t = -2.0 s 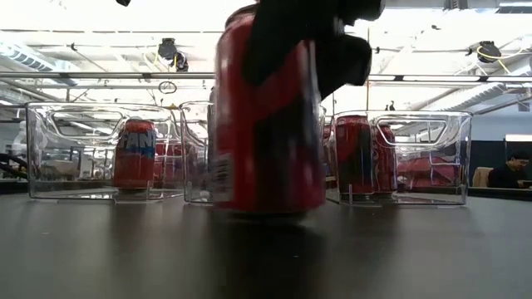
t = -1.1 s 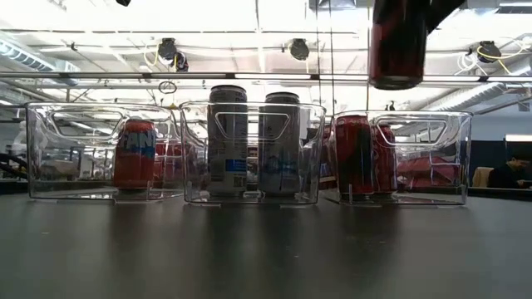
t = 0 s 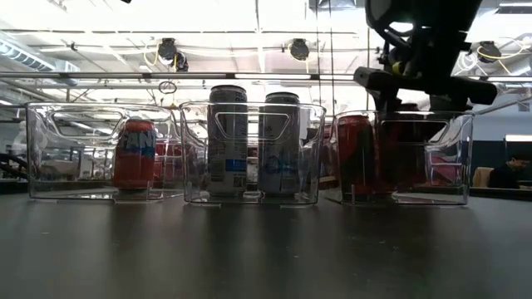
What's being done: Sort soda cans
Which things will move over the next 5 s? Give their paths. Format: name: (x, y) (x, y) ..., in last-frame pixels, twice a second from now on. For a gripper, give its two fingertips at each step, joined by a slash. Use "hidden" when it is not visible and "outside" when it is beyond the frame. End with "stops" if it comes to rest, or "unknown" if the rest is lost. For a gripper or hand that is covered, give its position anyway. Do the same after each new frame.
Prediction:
robot's right gripper: (381, 139)/(420, 143) (376, 138)/(417, 143) (383, 93)/(423, 97) (399, 20)/(443, 43) outside outside outside outside stops

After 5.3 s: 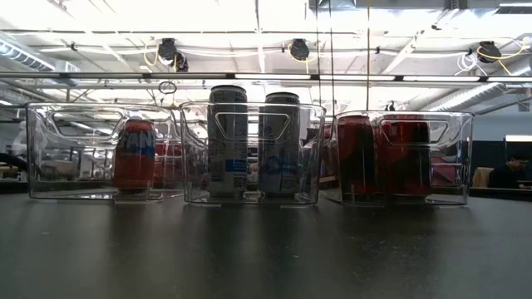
red Fanta can: hidden hidden hidden hidden hidden hidden hidden (168, 144) (171, 153) stops
robot's left gripper: outside outside outside outside outside (131, 21)/(131, 8) (165, 95)/(157, 87) (177, 136)/(170, 132) (178, 147)/(171, 144) stops
robot's right gripper: outside outside outside outside outside outside (458, 1)/(521, 29) (442, 11)/(505, 35) stops

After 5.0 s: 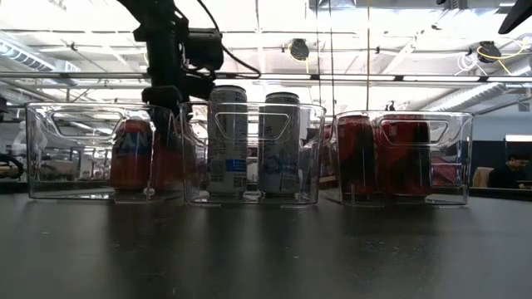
robot's left gripper: (177, 145)/(171, 145) (168, 104)/(174, 94) (124, 13)/outside outside (72, 0)/outside outside outside (35, 12)/outside outside outside outside
robot's right gripper: (441, 8)/(503, 34) (443, 7)/(500, 34) (451, 1)/(490, 32) outside/(477, 24) outside/(488, 13) outside/(502, 7) outside/(501, 8) outside/(496, 9) outside/(499, 9) outside/(496, 11) outside/(496, 15)

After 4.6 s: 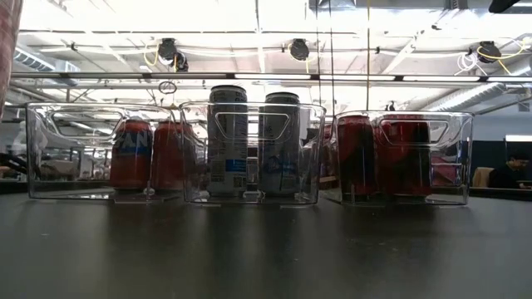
red Fanta can: (5, 51) (5, 51) (5, 51) (5, 51) (5, 51) (5, 51) (5, 51) (5, 51) (5, 51) (10, 66) (43, 83)
robot's left gripper: outside outside outside outside outside outside outside (20, 32)/outside outside outside (59, 32)/outside

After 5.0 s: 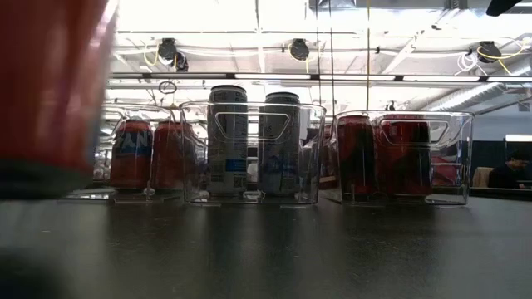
red Fanta can: (43, 83) (128, 26) (116, 77) (110, 137) (111, 150) stops
robot's left gripper: (59, 32)/outside outside (119, 61)/(122, 45) (107, 122)/(113, 115) (112, 135)/(122, 131) (111, 135)/(121, 131) (109, 133)/(119, 129) (111, 108)/(123, 101) (124, 57)/(149, 30) (98, 48)/(131, 6) (104, 33)/outside
robot's right gripper: outside/(493, 16) outside/(492, 15) outside/(479, 19) outside/(457, 31) outside/(461, 32) outside/(462, 32) outside/(462, 32) outside/(463, 30) outside outside outside

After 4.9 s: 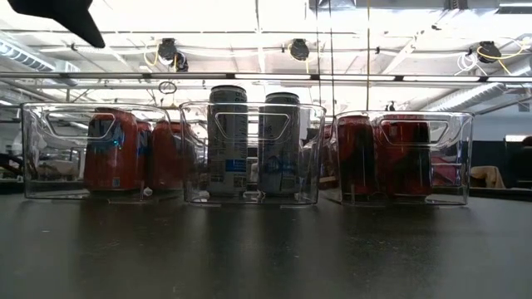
red Fanta can: hidden hidden hidden hidden hidden (341, 55) (227, 87) (146, 110) (146, 118) (151, 126) (152, 127)
robot's left gripper: (102, 37)/outside (107, 25)/outside (111, 27)/outside (109, 26)/outside (104, 23)/outside (89, 41)/(81, 12) (82, 47)/(66, 36) (88, 45)/(71, 37) (88, 45)/(71, 37) (88, 45)/(71, 37) (102, 39)/(91, 17)
robot's right gripper: outside outside outside outside outside (326, 4)/(345, 53) (195, 32)/(229, 66) (111, 65)/(163, 97) (115, 74)/(171, 106) (114, 64)/(175, 104) (206, 11)/(251, 58)

